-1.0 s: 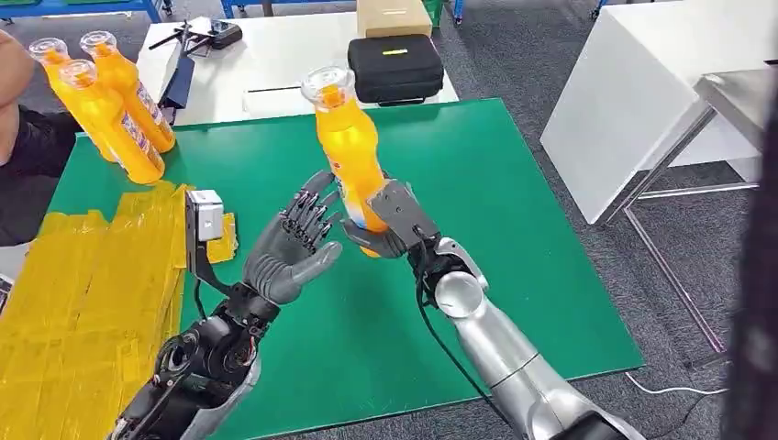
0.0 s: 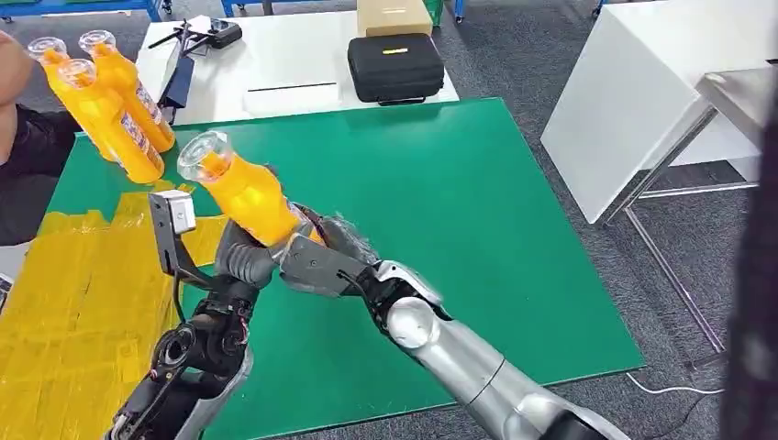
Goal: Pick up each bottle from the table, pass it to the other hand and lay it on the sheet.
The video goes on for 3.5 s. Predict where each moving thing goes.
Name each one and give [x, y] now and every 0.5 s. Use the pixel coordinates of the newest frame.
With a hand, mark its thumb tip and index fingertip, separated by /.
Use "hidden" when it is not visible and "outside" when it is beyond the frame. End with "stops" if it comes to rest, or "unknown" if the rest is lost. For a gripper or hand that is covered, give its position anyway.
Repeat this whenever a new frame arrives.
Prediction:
orange soda bottle: [260, 205] [248, 215] [239, 220] [210, 237] [181, 255] [152, 272] [171, 278] [192, 274]
left robot hand: [292, 235]/[270, 169] [293, 235]/[259, 177] [287, 235]/[263, 194] [252, 250]/[233, 209] [216, 265]/[204, 224] [181, 281]/[175, 239] [196, 286]/[192, 238] [209, 281]/[206, 232]
right robot hand: [277, 253]/[291, 204] [267, 261]/[278, 212] [258, 266]/[269, 209] [310, 250]/[318, 195] [363, 233]/[367, 181] [416, 216]/[416, 168] [422, 214]/[422, 165] [431, 213]/[432, 166]

